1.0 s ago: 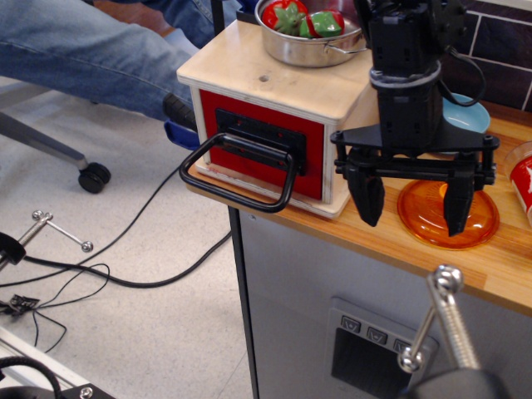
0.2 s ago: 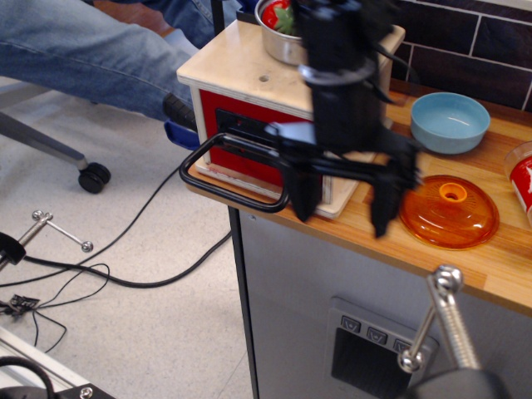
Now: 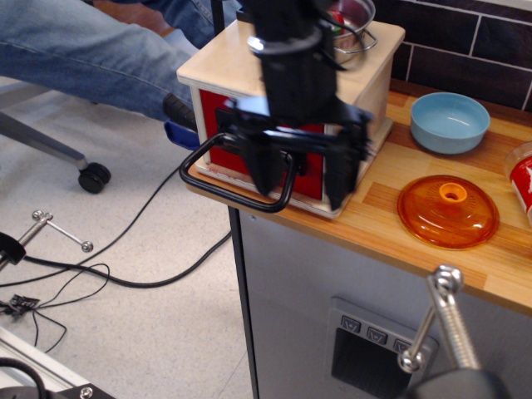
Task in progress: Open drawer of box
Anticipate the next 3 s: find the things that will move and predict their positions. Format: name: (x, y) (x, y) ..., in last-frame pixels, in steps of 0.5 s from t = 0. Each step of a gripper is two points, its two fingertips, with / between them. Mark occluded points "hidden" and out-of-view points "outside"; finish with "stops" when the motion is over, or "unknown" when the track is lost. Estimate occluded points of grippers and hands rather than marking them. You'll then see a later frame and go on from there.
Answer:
red-fronted wooden drawer with black handle: (258, 150) (258, 150) (258, 150) (255, 153) (244, 167) (234, 177) (228, 183)
green ball: hidden hidden hidden hidden (265, 113) (252, 129) (245, 138)
black robot gripper: (265, 195)/(336, 209) (212, 165)/(272, 182) (190, 160)/(248, 177) (201, 184)/(255, 204) (183, 221)/(238, 242) (166, 237)/(225, 260) (156, 244)/(215, 268)

